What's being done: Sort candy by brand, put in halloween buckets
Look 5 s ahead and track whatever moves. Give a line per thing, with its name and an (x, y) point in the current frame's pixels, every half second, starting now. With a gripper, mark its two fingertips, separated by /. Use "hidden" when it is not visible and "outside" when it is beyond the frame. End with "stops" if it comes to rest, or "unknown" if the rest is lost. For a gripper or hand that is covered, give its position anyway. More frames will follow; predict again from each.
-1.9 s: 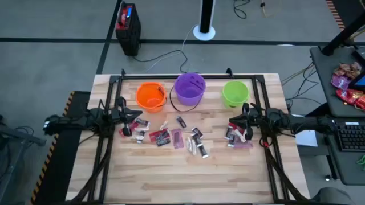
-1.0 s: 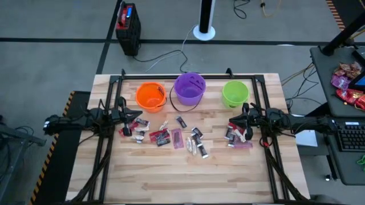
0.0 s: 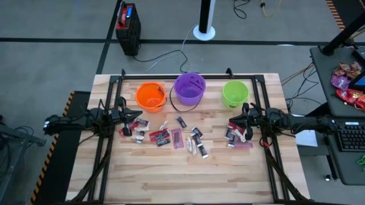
dark chocolate bar: (197, 132) (197, 132) (197, 132) (197, 132) (197, 132) hidden hidden hidden hidden (194, 129) (201, 121)
robot's left gripper: (143, 112)/(143, 112) (143, 112)/(143, 112) (141, 111)/(141, 111) (137, 104)/(137, 104) (146, 102)/(146, 102) (154, 104)/(154, 104) (152, 103)/(152, 103) (153, 103)/(153, 103) (157, 101)/(157, 101) (162, 101)/(162, 101) (164, 97)/(164, 97)
robot's right gripper: (228, 122)/(228, 122) (228, 122)/(228, 121) (229, 122)/(229, 121) (221, 118)/(221, 118) (212, 120)/(213, 120) (202, 124)/(202, 123) (197, 133)/(198, 127) (198, 133)/(199, 130) (196, 128)/(197, 128) (190, 128)/(190, 128) (204, 122)/(204, 121)

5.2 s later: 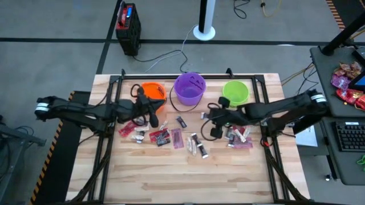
dark chocolate bar: (206, 116) (217, 104) hidden hidden hidden hidden hidden hidden hidden hidden hidden
pink candy packet: (177, 138) (177, 138) (177, 138) (177, 138) (177, 138) (178, 138) (178, 138) (179, 138) (181, 130) (184, 121) (186, 103)
robot's left gripper: (166, 101)/(166, 101) (171, 102)/(171, 102) (165, 108)/(165, 108) (168, 121)/(168, 121) (170, 133)/(170, 133) (172, 138)/(173, 141) (178, 139)/(179, 148) (178, 139)/(179, 146) (178, 143)/(178, 144) (179, 143)/(179, 143) (185, 99)/(185, 99)
robot's right gripper: (208, 116)/(208, 116) (218, 104)/(218, 104) (231, 90)/(232, 90) (234, 88)/(236, 87) (231, 90)/(236, 87) (218, 105)/(221, 100) (217, 108)/(221, 104) stops

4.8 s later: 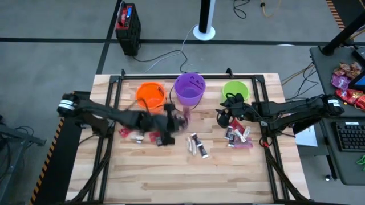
pink candy packet: (186, 116) (186, 84) (187, 88) (187, 92) (187, 95) stops
robot's left gripper: (186, 119)/(186, 119) (187, 89)/(187, 89) (186, 92)/(187, 93) (188, 87)/(189, 91) (183, 99)/(183, 103) (174, 109)/(174, 113) (170, 108)/(171, 112) (170, 108)/(171, 112) (170, 107)/(171, 111) (175, 104)/(176, 107) (166, 98)/(166, 101)
robot's right gripper: (216, 109)/(219, 104) (216, 108)/(220, 103) (215, 111)/(219, 106) (216, 113)/(219, 109) (220, 124)/(223, 120) (227, 131)/(232, 129) (224, 133)/(229, 131) (225, 132)/(226, 131) (214, 127)/(214, 127) (207, 100)/(207, 100) (217, 83)/(217, 83)

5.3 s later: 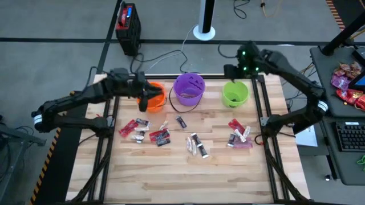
dark chocolate bar: (233, 80) (233, 83) (234, 87) (235, 89) (234, 94) (233, 98) stops
robot's left gripper: (162, 90)/(162, 93) (153, 89)/(154, 90) (151, 85)/(151, 85) (145, 85)/(146, 86) (145, 86)/(145, 86) (147, 101)/(148, 102) (146, 123)/(147, 127) (151, 131)/(152, 134) (154, 131)/(155, 135) (155, 134)/(156, 137) (156, 136)/(156, 136)
robot's right gripper: (229, 77)/(229, 77) (232, 91)/(232, 91) (232, 94)/(232, 94) (231, 89)/(232, 89) (233, 88)/(233, 88) (230, 86)/(233, 84) (229, 81)/(234, 80) stops

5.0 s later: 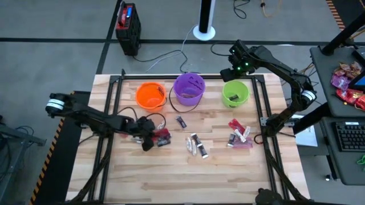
red candy packet: (160, 134) (159, 115) (168, 78) (182, 60) (187, 58) (189, 60) (191, 61) (193, 63) (195, 69) (195, 75) (192, 86)
robot's left gripper: (156, 136)/(156, 136) (154, 123)/(154, 123) (163, 71)/(163, 71) (179, 62)/(179, 62) (183, 61)/(183, 61) (187, 62)/(187, 62) (187, 64)/(188, 66) (184, 70)/(185, 71) (164, 79)/(165, 82) (153, 99)/(155, 102) (155, 116)/(157, 120)
robot's right gripper: (227, 79)/(232, 78) (223, 75)/(228, 73) (204, 59)/(206, 55) (195, 57)/(194, 53) (192, 56)/(191, 52) (192, 57)/(191, 57) (194, 59)/(194, 58) (196, 61)/(196, 61) (191, 65)/(191, 64) (195, 75)/(195, 74) (194, 78)/(195, 76)

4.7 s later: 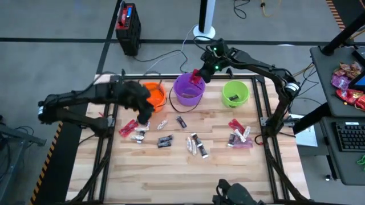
red candy packet: (196, 77) (190, 92) stops
small white candy roll: (162, 125) (162, 125) (162, 125) hidden hidden (163, 125) (165, 126) (158, 98) hidden hidden (153, 91)
orange bucket: (151, 97) (151, 97) (151, 96) (153, 88) stops
robot's left gripper: (154, 108)/(155, 111) (156, 118)/(159, 123) (162, 122)/(164, 127) (165, 122)/(168, 127) (161, 121)/(164, 126) (160, 123)/(163, 128) (165, 127)/(165, 128) (158, 103)/(159, 104) (147, 80)/(149, 81) (148, 74)/(151, 77) (149, 66)/(151, 70)
robot's right gripper: (195, 75)/(195, 75) (194, 78)/(195, 75) (194, 76)/(196, 72) (195, 76)/(197, 72) (195, 76)/(197, 72) (195, 76)/(197, 72) (195, 76)/(197, 72) (196, 77)/(197, 73) (198, 77)/(199, 73) (204, 80)/(207, 77) (228, 120)/(232, 116)

